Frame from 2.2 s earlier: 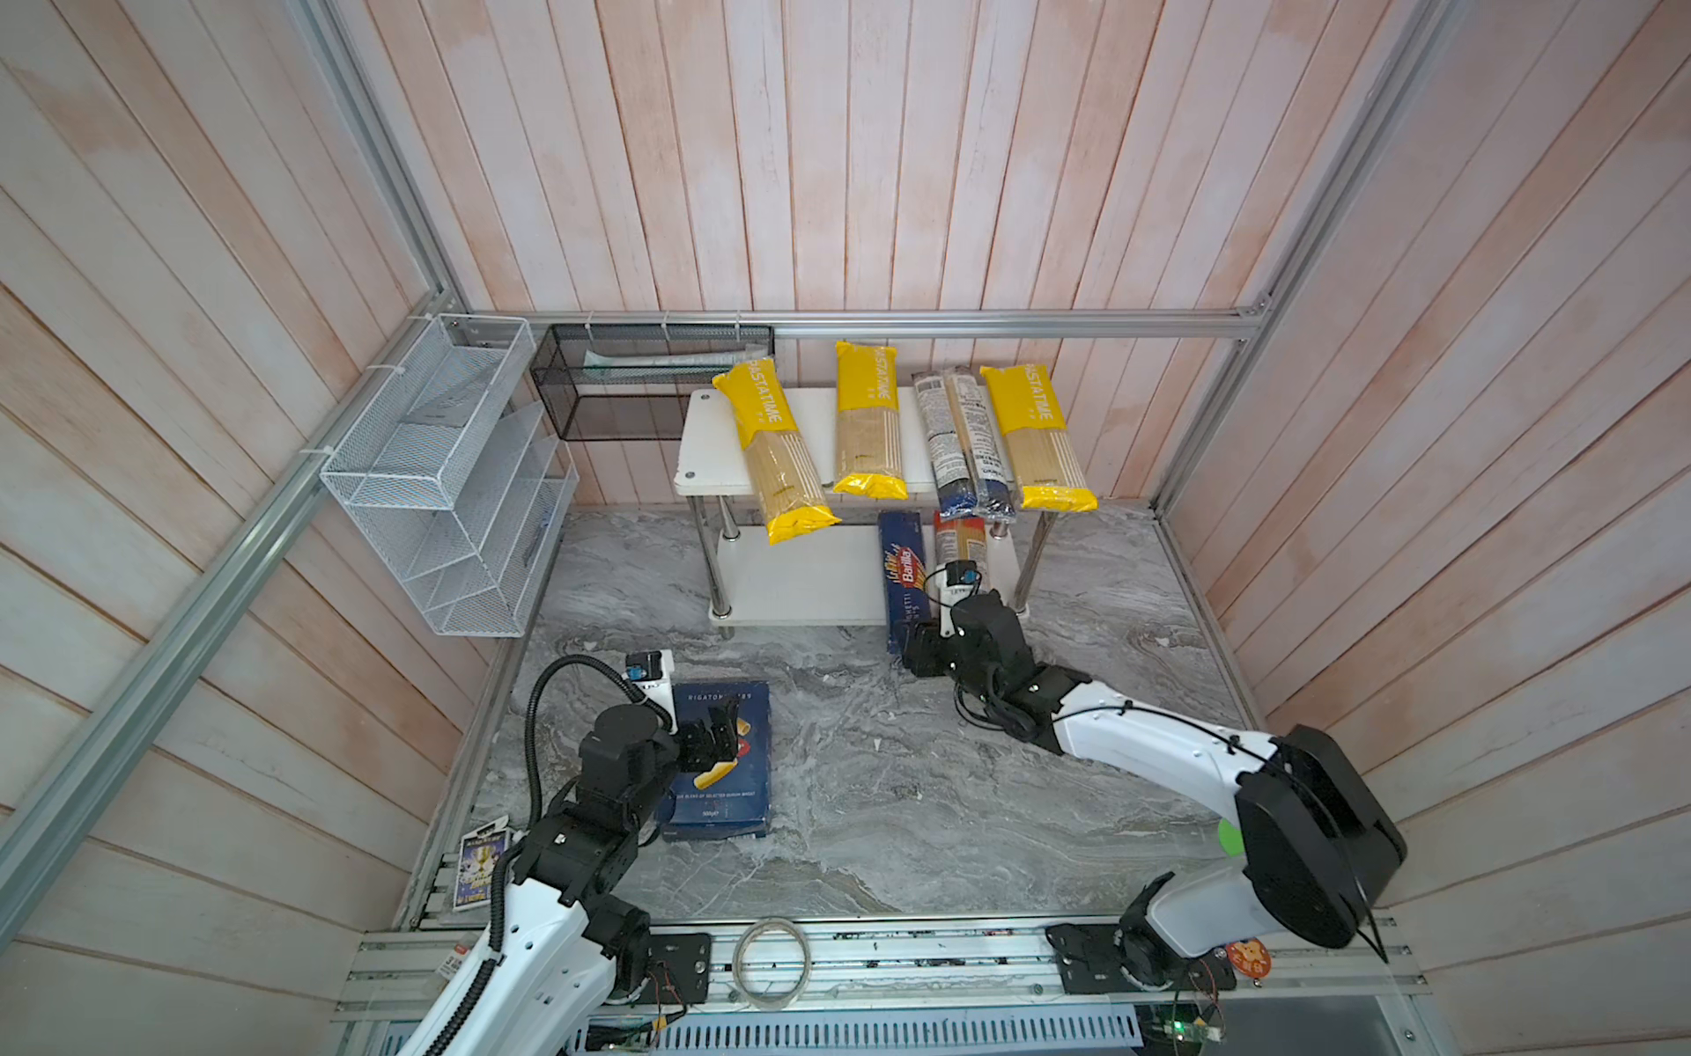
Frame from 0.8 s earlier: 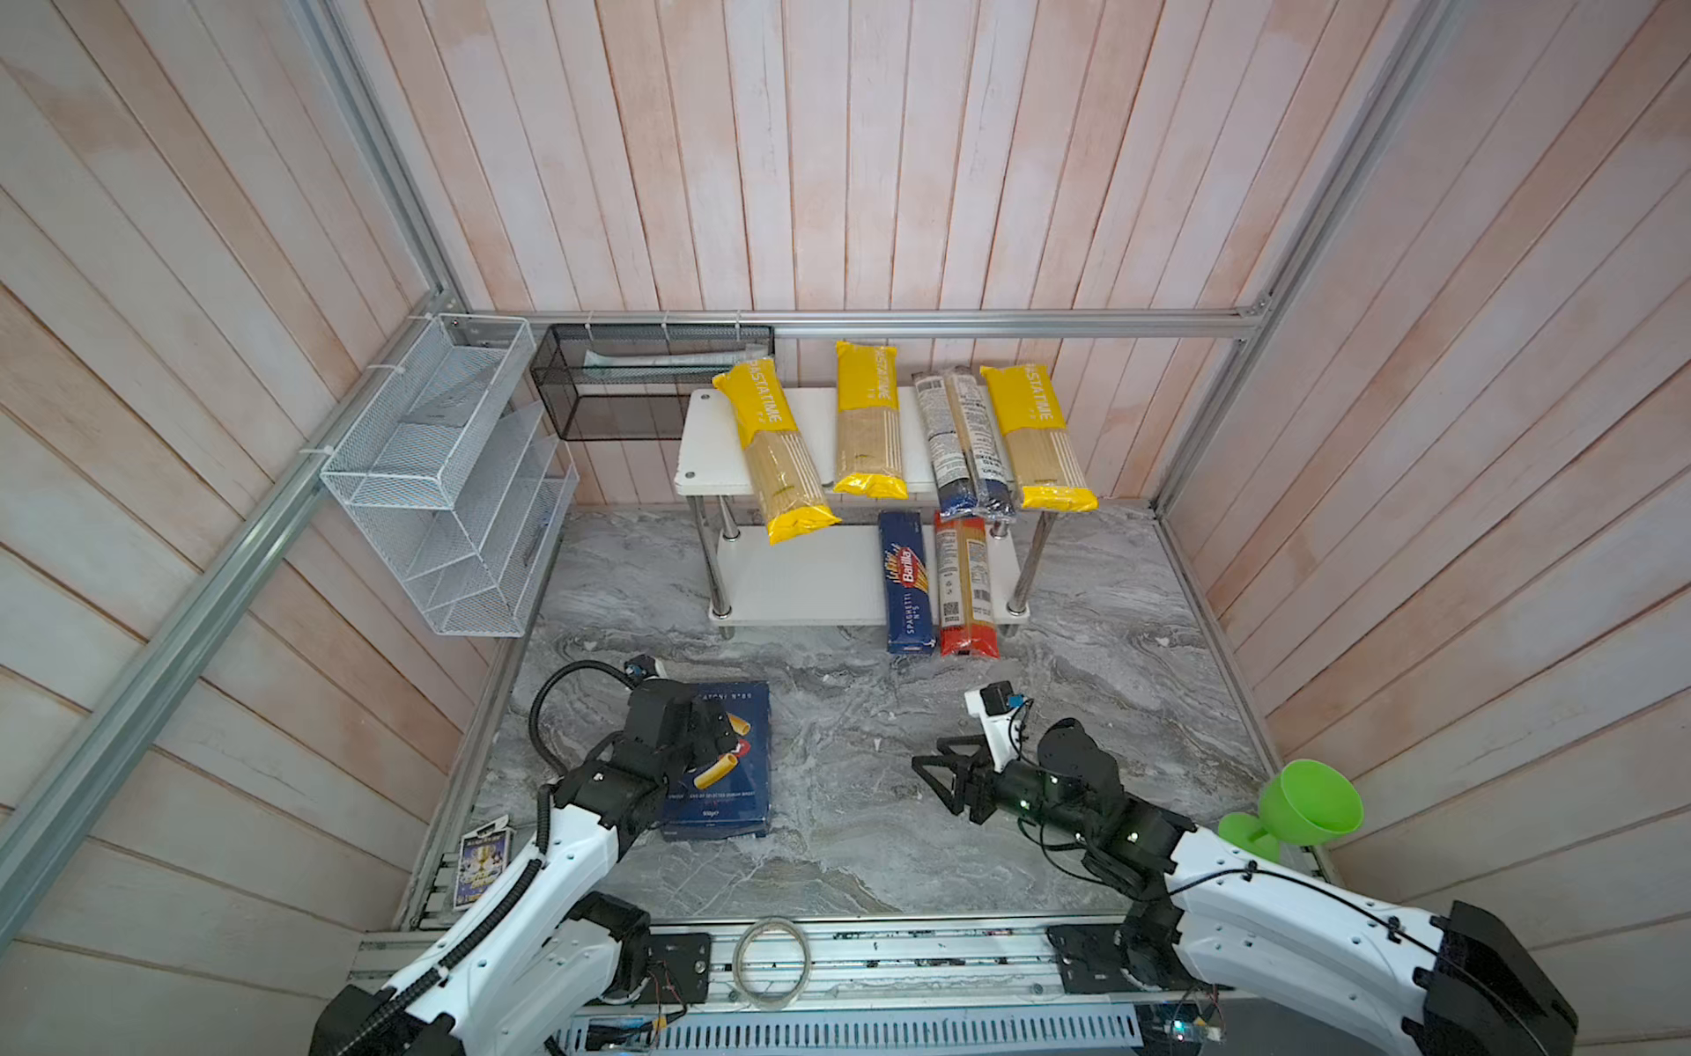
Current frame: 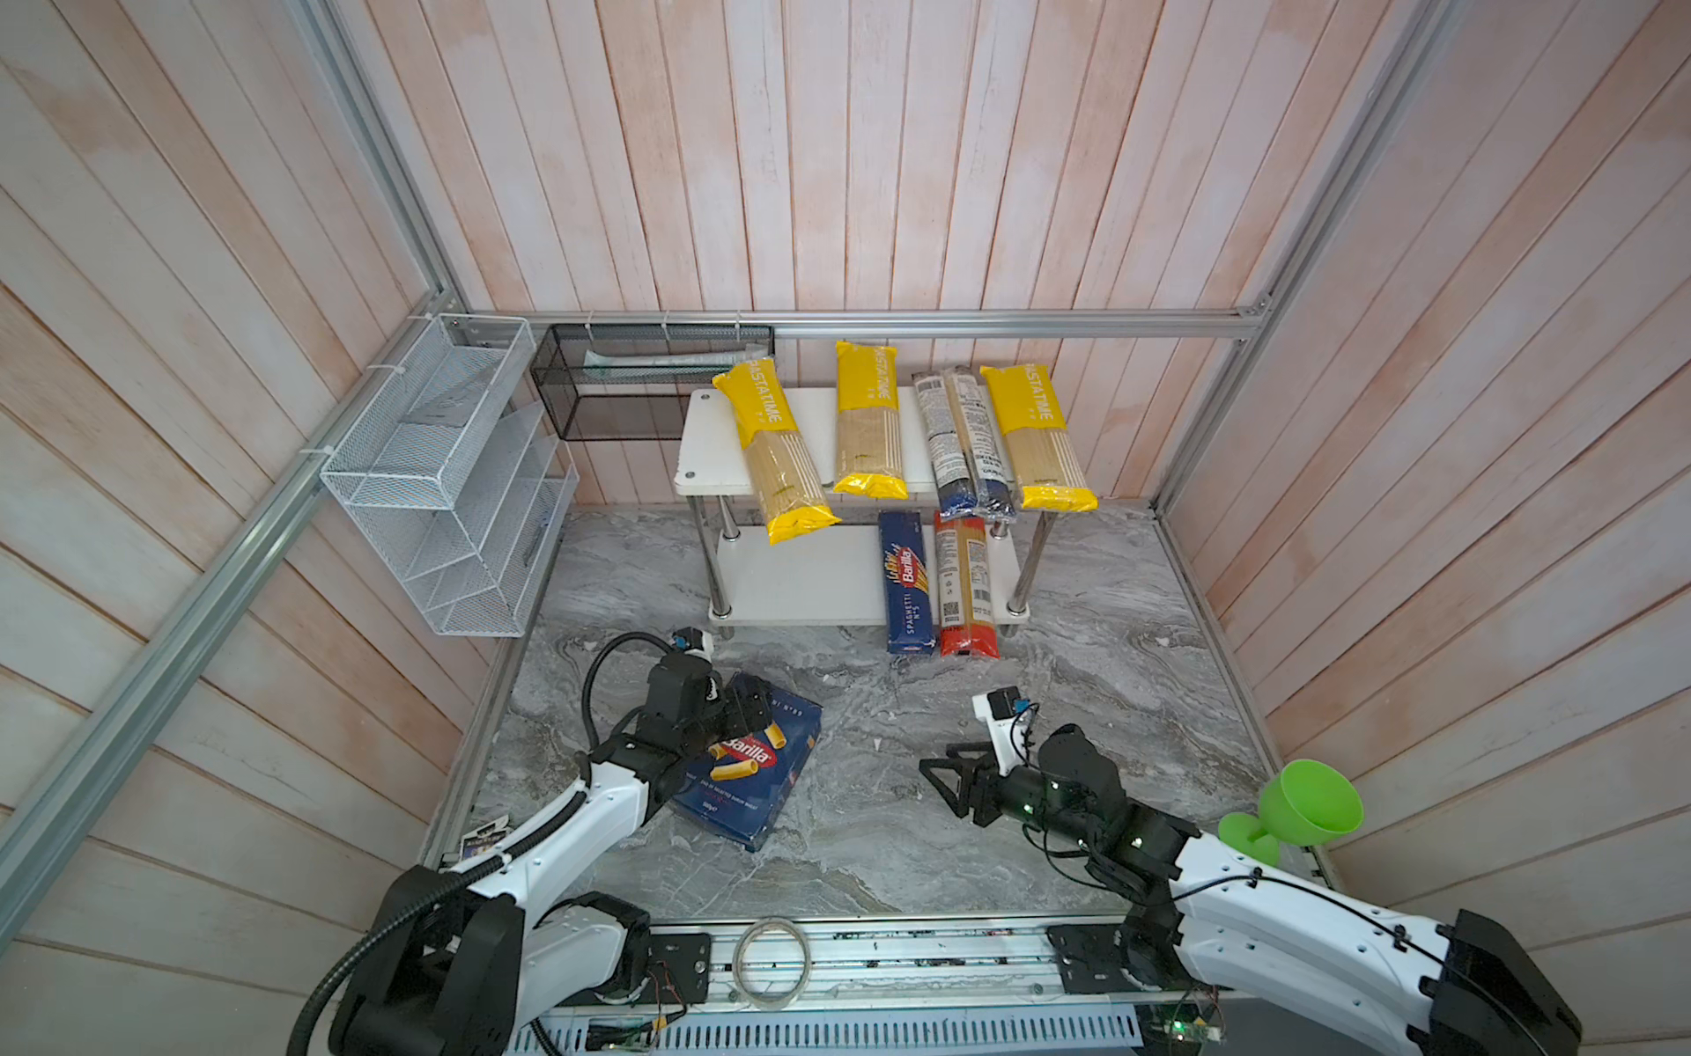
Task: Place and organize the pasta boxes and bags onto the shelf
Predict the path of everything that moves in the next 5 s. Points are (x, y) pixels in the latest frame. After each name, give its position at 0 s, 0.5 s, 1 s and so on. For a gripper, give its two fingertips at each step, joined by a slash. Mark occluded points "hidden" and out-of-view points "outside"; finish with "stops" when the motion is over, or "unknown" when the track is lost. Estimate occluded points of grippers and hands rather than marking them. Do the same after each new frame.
wide blue pasta box: (745, 760) (776, 779) (785, 782) (785, 781) (783, 779) (782, 779) (782, 779) (784, 768) (788, 750) (792, 725) (797, 690)
robot's left gripper: (713, 702)/(771, 689) (798, 692)/(851, 691) (733, 697)/(794, 682) (693, 794)/(752, 761) (701, 801)/(758, 771) (698, 799)/(755, 769) (700, 800)/(757, 771) (706, 788)/(765, 764) (713, 773)/(772, 754) (719, 733)/(780, 718) (720, 684)/(784, 672)
robot's right gripper: (922, 764)/(946, 752) (927, 760)/(954, 748) (868, 757)/(889, 741) (841, 759)/(858, 744) (825, 751)/(842, 737) (823, 744)/(843, 730) (816, 751)/(835, 738) (814, 745)/(834, 734) (816, 730)/(836, 720) (823, 702)/(844, 694) (827, 672)/(848, 665)

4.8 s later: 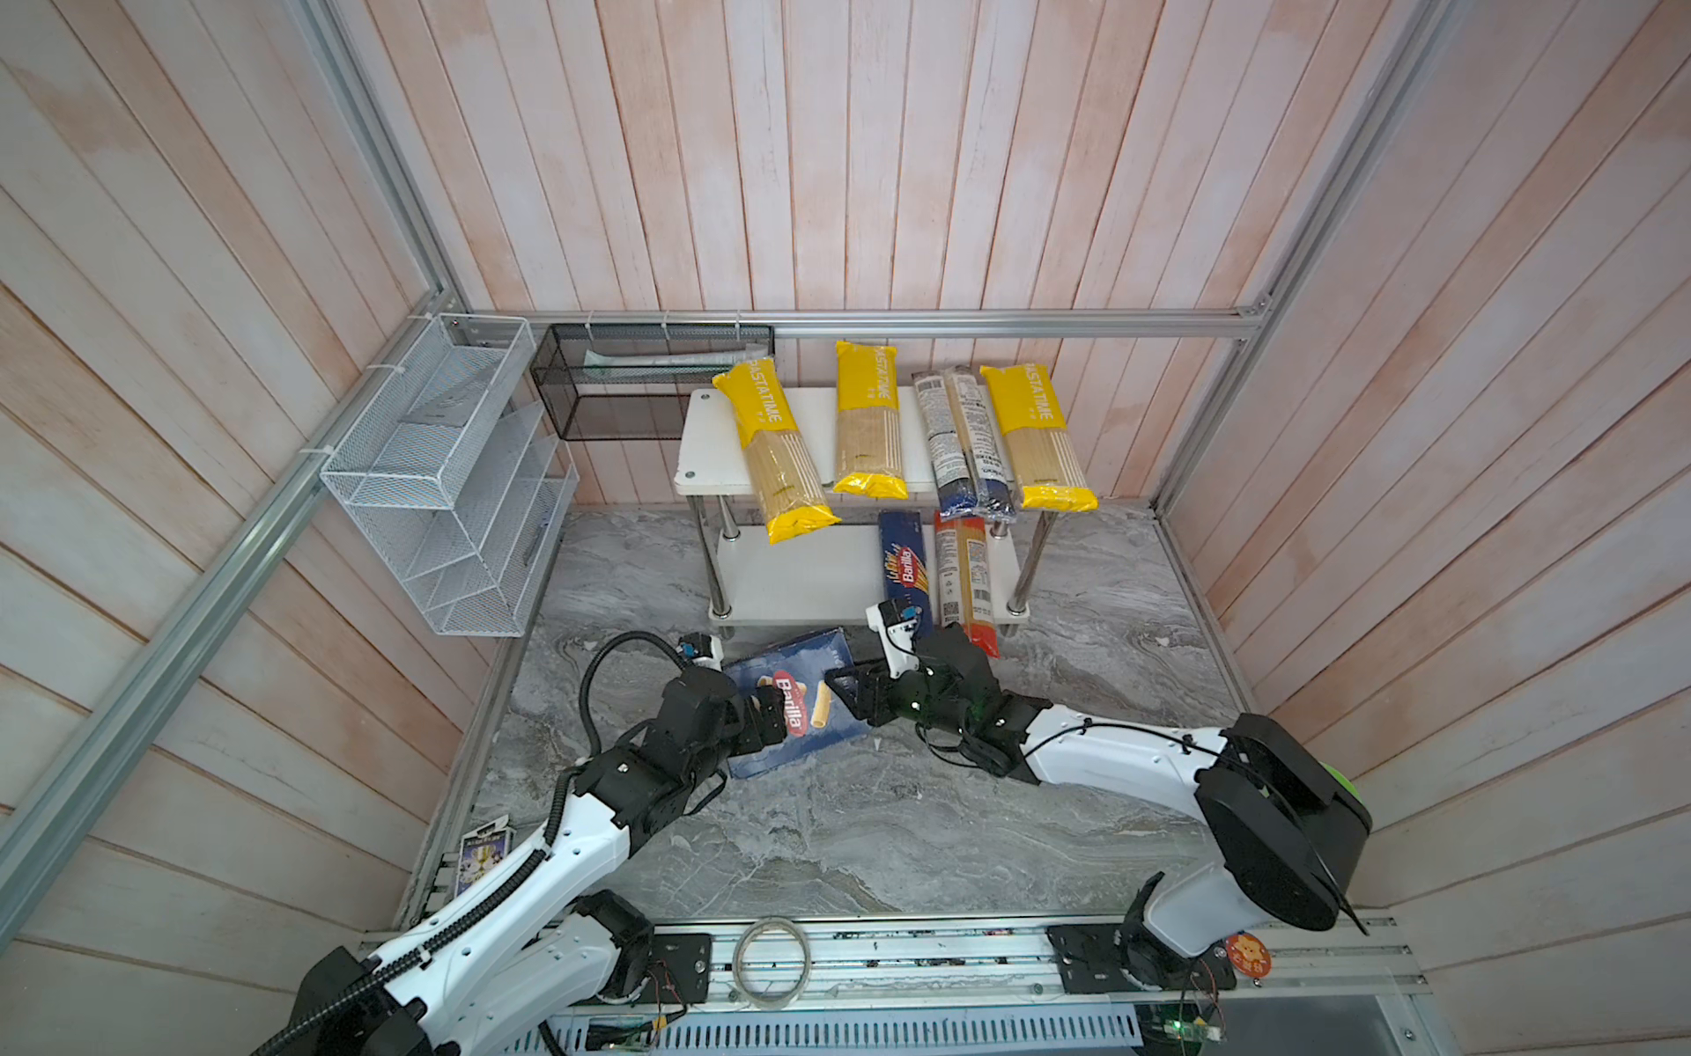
wide blue pasta box: (795, 702) (801, 665) (805, 643) (808, 624) (812, 612) (815, 598) (819, 590) (819, 584) stops
robot's left gripper: (721, 707)/(784, 695) (730, 648)/(793, 638) (735, 637)/(798, 631) (737, 602)/(801, 597) (743, 591)/(806, 587) (745, 568)/(807, 564) (747, 559)/(807, 555) (752, 557)/(810, 553) (746, 541)/(807, 539) (741, 555)/(802, 555) (696, 603)/(761, 597)
robot's right gripper: (824, 679)/(845, 671) (838, 660)/(859, 654) (842, 624)/(864, 619) (843, 622)/(864, 618) (847, 603)/(867, 600) (843, 598)/(863, 598) (850, 580)/(869, 582) (856, 559)/(875, 562) (853, 536)/(874, 539) (855, 563)/(878, 562) (826, 635)/(849, 624)

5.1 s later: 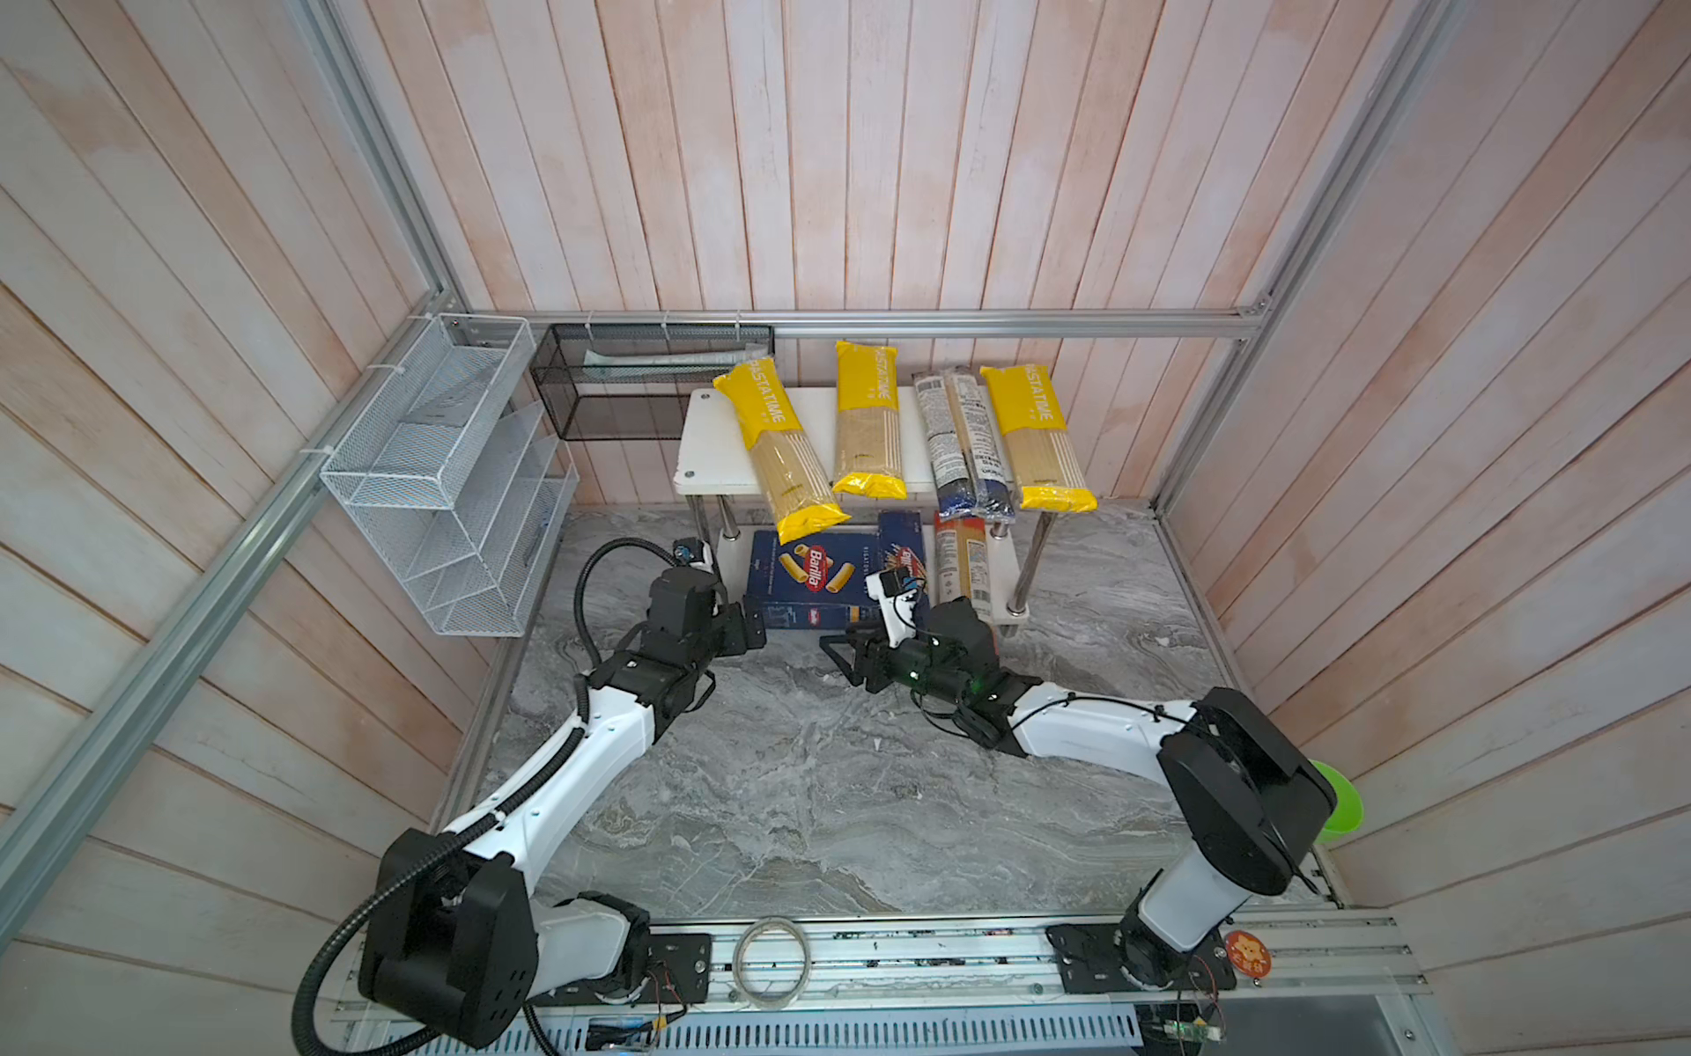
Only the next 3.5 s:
robot's left gripper: (689, 611)/(756, 604) (654, 653)/(722, 639) (646, 672)/(713, 655) (643, 674)/(711, 657) (617, 673)/(687, 656) (591, 676)/(659, 659) (616, 646)/(680, 639) (618, 645)/(682, 639)
robot's right gripper: (821, 643)/(843, 632) (790, 653)/(813, 643) (775, 622)/(798, 614) (766, 604)/(788, 597) (830, 629)/(855, 620) (1092, 643)/(1143, 654) (1084, 656)/(1147, 667) (1083, 638)/(1148, 648)

